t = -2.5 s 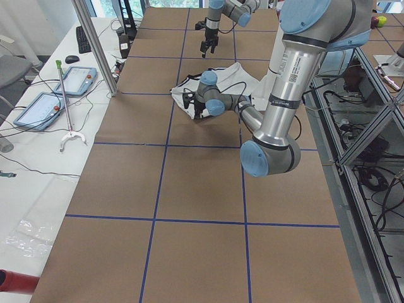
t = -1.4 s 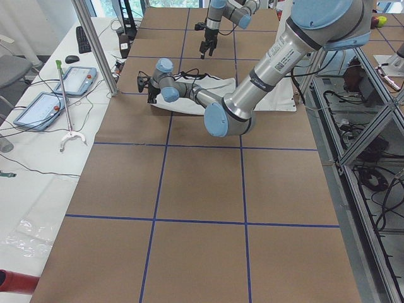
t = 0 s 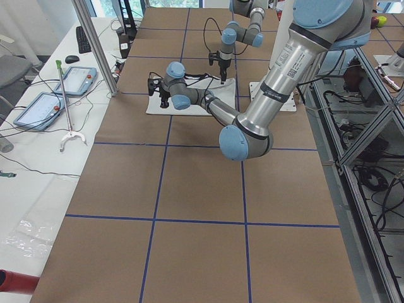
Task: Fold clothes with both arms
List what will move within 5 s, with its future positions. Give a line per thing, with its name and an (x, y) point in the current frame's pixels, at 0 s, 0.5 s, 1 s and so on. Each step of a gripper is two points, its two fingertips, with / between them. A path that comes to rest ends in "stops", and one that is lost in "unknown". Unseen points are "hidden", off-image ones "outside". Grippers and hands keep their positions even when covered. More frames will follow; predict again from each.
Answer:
robot's right gripper: (223, 84)/(222, 75) (222, 87)/(220, 78) (223, 86)/(220, 76) (225, 73)/(221, 63) (220, 73)/(216, 64) (210, 84)/(207, 74) (202, 87)/(200, 78) (198, 78)/(196, 68) (196, 75)/(194, 66) (189, 80)/(188, 70) (180, 80)/(180, 71)

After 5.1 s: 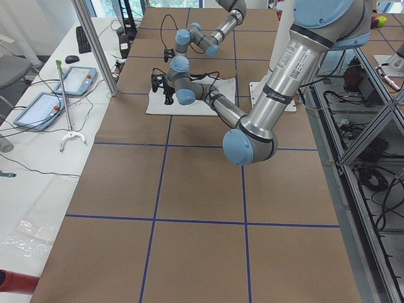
robot's right gripper: (179, 79)/(178, 70) (179, 77)/(180, 68) (196, 80)/(200, 74) (216, 82)/(223, 78) (224, 83)/(231, 79) (226, 84)/(233, 80) (227, 84)/(234, 80) (227, 85)/(234, 80) (227, 85)/(233, 81) (228, 85)/(231, 83) (230, 84)/(231, 84)

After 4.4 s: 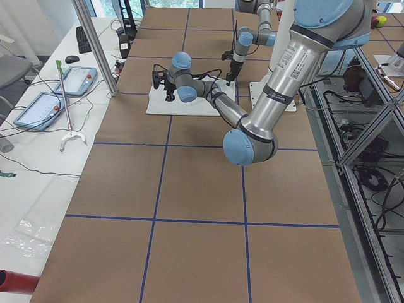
robot's left gripper: (167, 100)/(165, 91) (168, 99)/(167, 90) (173, 95)/(171, 86) (198, 96)/(195, 87) (220, 105)/(216, 97) (233, 113)/(228, 106) (236, 116)/(232, 109) (239, 117)/(234, 110) (238, 118)/(234, 111) (237, 117)/(234, 112) (235, 113)/(235, 112)

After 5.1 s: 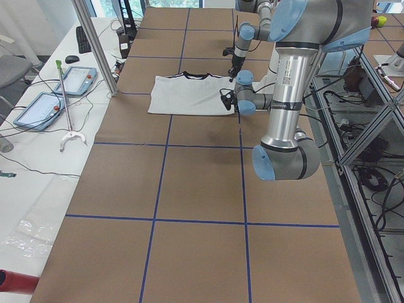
white T-shirt with black trim: (193, 95) (193, 95) (193, 94) (191, 93) (187, 93) (184, 92) (183, 91) stops
robot's left gripper: (236, 112)/(235, 112) (240, 97)/(240, 97) (232, 83)/(232, 83) (205, 78)/(205, 78) (186, 87)/(186, 87) (176, 92)/(176, 92) (170, 96)/(170, 96) (159, 104)/(159, 101) (155, 109)/(154, 97) (155, 114)/(156, 102) (155, 117)/(156, 105)
robot's right gripper: (231, 82)/(232, 82) (240, 78)/(241, 78) (230, 71)/(231, 71) (209, 67)/(211, 67) (194, 69)/(195, 69) (183, 75)/(184, 74) (176, 75)/(177, 75) (161, 69)/(165, 66) (159, 59)/(163, 52) (167, 49)/(165, 42) (174, 41)/(169, 36)

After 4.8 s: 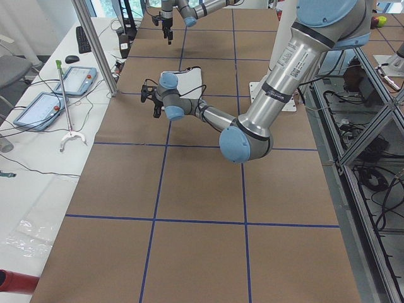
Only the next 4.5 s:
robot's left gripper: (155, 116)/(156, 104) (156, 120)/(158, 107) (151, 135)/(155, 122) (136, 163)/(146, 149) (133, 184)/(147, 168) (143, 208)/(155, 187) (144, 206)/(156, 186) (142, 203)/(155, 183) (142, 202)/(154, 182) (141, 197)/(154, 177)
robot's right gripper: (172, 44)/(167, 39) (176, 34)/(171, 30) (181, 19)/(179, 15) (182, 15)/(180, 10) (186, 14)/(185, 9) (190, 15)/(189, 10) stops

